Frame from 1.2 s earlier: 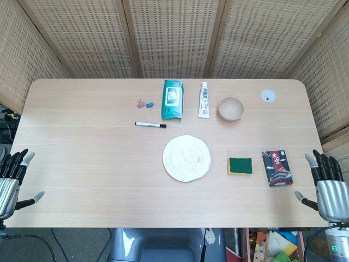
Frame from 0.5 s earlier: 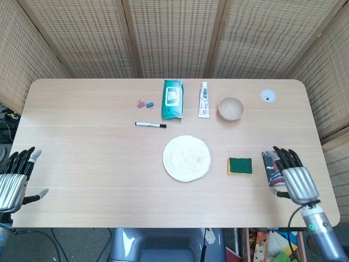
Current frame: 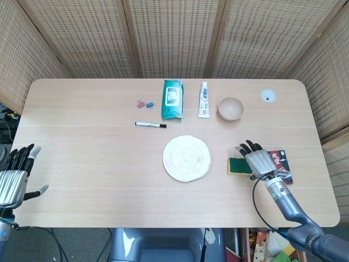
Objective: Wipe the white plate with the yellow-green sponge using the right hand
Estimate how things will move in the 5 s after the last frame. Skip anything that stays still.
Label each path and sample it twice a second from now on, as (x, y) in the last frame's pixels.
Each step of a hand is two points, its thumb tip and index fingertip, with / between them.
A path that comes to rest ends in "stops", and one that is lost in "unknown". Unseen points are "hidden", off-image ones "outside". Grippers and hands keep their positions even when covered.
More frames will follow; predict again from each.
yellow-green sponge: (240, 166) (240, 166) (240, 166) (232, 162) (214, 157) (199, 154) (194, 156) (191, 158) (195, 160) (198, 158) (199, 157)
right robot hand: (250, 179)/(236, 147) (241, 178)/(227, 151) (237, 176)/(224, 155) (229, 172)/(217, 152) (212, 165)/(201, 146) (197, 161)/(187, 143) (192, 163)/(182, 146) (189, 164)/(179, 148) (193, 166)/(183, 150) (195, 164)/(186, 148) (196, 162)/(187, 147)

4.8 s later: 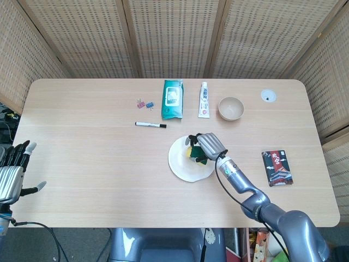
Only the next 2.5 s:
yellow-green sponge: (198, 154) (201, 160) (200, 158) (201, 157) (204, 150) (221, 146)
right robot hand: (195, 160)/(186, 144) (197, 166)/(189, 151) (197, 164)/(189, 149) (197, 162)/(189, 148) (201, 156)/(192, 141) (217, 152)/(210, 137)

